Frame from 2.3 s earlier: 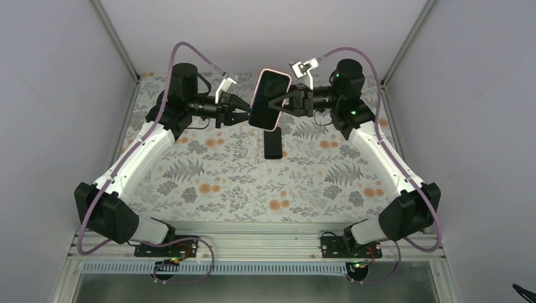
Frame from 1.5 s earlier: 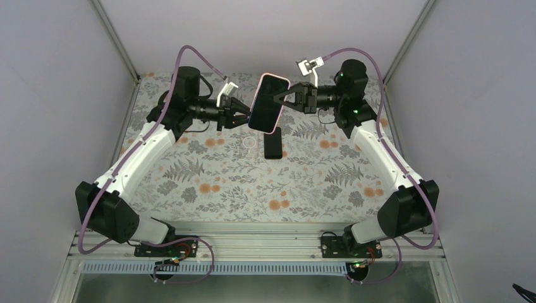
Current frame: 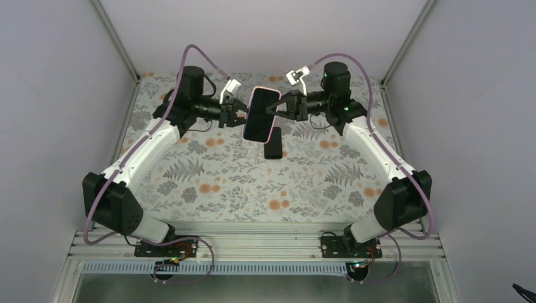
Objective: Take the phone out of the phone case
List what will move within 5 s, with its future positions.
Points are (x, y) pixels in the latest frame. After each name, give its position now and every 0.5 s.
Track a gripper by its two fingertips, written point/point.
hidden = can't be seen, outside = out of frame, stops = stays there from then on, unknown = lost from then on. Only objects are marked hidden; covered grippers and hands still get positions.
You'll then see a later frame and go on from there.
black phone with blue edge: (261, 115) (257, 110) (246, 104) (238, 102) (237, 104) (236, 105) (235, 107) (234, 106) (234, 107) (234, 108) (248, 95)
pink phone case: (261, 115) (257, 110) (246, 105) (238, 102) (237, 104) (236, 106) (235, 108) stops
robot's left gripper: (259, 117)/(259, 118) (254, 111)/(254, 111) (244, 103)/(245, 103) (236, 107)/(236, 105) (236, 109)/(236, 108) (235, 110)/(235, 108) (234, 111)/(234, 109) (234, 109)/(234, 108) (233, 109)/(234, 108) (234, 111)/(234, 109) (231, 113)/(232, 112)
robot's right gripper: (265, 111)/(265, 111) (267, 97)/(269, 92) (260, 98)/(271, 87) (239, 120)/(252, 102) (231, 120)/(244, 103) (233, 120)/(245, 103) (232, 115)/(242, 100) (233, 112)/(239, 101) (235, 108)/(235, 106) (237, 106)/(237, 105) (258, 87)/(259, 86)

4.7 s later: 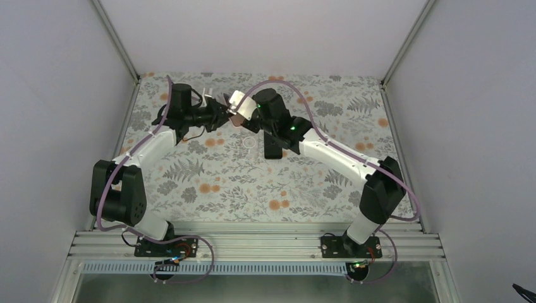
black phone with blue edge: (235, 106) (259, 86) (266, 84) (266, 84) (266, 85) (266, 86) (266, 86) (265, 85) (263, 83) (259, 83) (251, 96)
pink phone case: (234, 110) (233, 110) (226, 123) (227, 135) (226, 139) (225, 142) stops
robot's left gripper: (235, 113)/(236, 112) (231, 115)/(231, 114) (223, 127)/(224, 127) (224, 140)/(225, 139) (223, 142)/(224, 141) (221, 145)/(223, 144) (211, 144)/(219, 141) (197, 130)/(218, 127) (198, 81)/(217, 82) (213, 87)/(222, 82) (217, 91)/(222, 84)
robot's right gripper: (243, 104)/(243, 103) (263, 86)/(264, 85) (271, 85)/(272, 84) (271, 85)/(272, 84) (271, 85)/(272, 84) (271, 87)/(272, 86) (271, 87)/(272, 86) (271, 87)/(272, 87) (268, 85)/(269, 84) (257, 88)/(258, 87) (247, 106)/(247, 105)

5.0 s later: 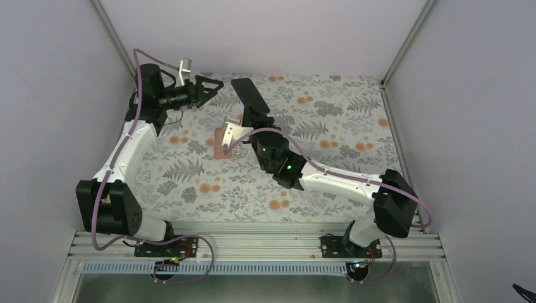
black phone with blue edge: (250, 97) (245, 102) (241, 106) (240, 108) (238, 106) (235, 105) (235, 106) (244, 112) (258, 122) (263, 127) (276, 127)
robot's left gripper: (217, 91)/(222, 84) (220, 98)/(224, 90) (231, 102)/(234, 96) (235, 103)/(236, 101) (233, 102)/(233, 101) (228, 100)/(229, 99) (230, 98)/(230, 98) (243, 105)/(243, 105) (257, 114)/(257, 114) (262, 118)/(262, 119) (258, 107)/(263, 118)
robot's right gripper: (247, 106)/(247, 105) (241, 113)/(241, 112) (236, 117)/(237, 116) (236, 120)/(237, 119) (234, 132)/(238, 116) (224, 141)/(234, 113) (248, 119)/(264, 92) (265, 120)/(271, 108) (267, 129)/(268, 123) (267, 131)/(267, 130) (279, 128)/(279, 127)

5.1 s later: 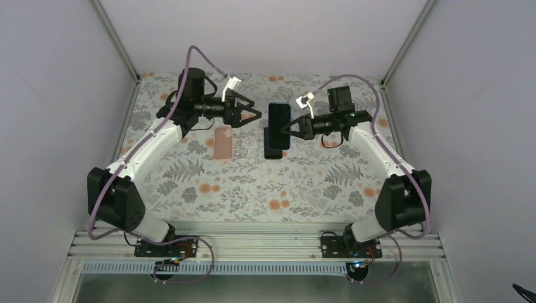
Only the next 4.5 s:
black phone with blue edge: (279, 126) (292, 136) (295, 136) (296, 139) stops
robot's left gripper: (254, 104)/(261, 115) (246, 99)/(256, 109) (245, 101)/(255, 110) (244, 101)/(254, 110) (245, 102)/(255, 110) (244, 101)/(254, 109) (233, 96)/(246, 103) (207, 67)/(225, 74) (166, 85)/(187, 87) (161, 107)/(183, 109)
robot's right gripper: (282, 130)/(282, 129) (295, 138)/(296, 138) (298, 139)/(298, 139) (299, 141)/(300, 142) (300, 142)/(301, 143) (299, 140)/(304, 144) (301, 136)/(310, 141) (306, 116)/(319, 117) (328, 111)/(345, 108) (341, 125)/(358, 125)

